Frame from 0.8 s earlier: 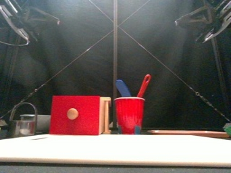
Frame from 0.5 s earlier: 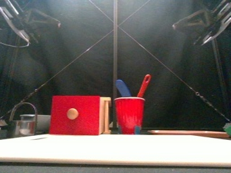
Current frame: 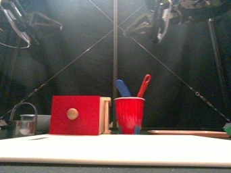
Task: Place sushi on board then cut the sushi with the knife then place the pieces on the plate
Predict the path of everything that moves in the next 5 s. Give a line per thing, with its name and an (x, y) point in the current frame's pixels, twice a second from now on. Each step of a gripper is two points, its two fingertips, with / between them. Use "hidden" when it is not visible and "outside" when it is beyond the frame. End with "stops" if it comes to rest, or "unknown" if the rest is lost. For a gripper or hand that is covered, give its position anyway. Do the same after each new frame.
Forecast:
green segmented toy sushi roll: hidden hidden hidden hidden hidden hidden hidden hidden hidden (82, 77) (110, 60)
left gripper: (62, 27)/(61, 29) (63, 30)/(62, 31) (64, 31)/(63, 33) (63, 37)/(62, 38) (62, 43)/(61, 44) (61, 42)/(60, 43) (60, 40)/(59, 42) stops
right gripper: (124, 33)/(126, 36) (95, 50)/(101, 67) (88, 74)/(100, 87) (82, 84)/(97, 93) (76, 91)/(93, 97) (72, 95)/(90, 102) (69, 99)/(87, 105) (69, 101)/(84, 105) (72, 101)/(82, 104) (78, 65)/(87, 68) (107, 48)/(115, 49)

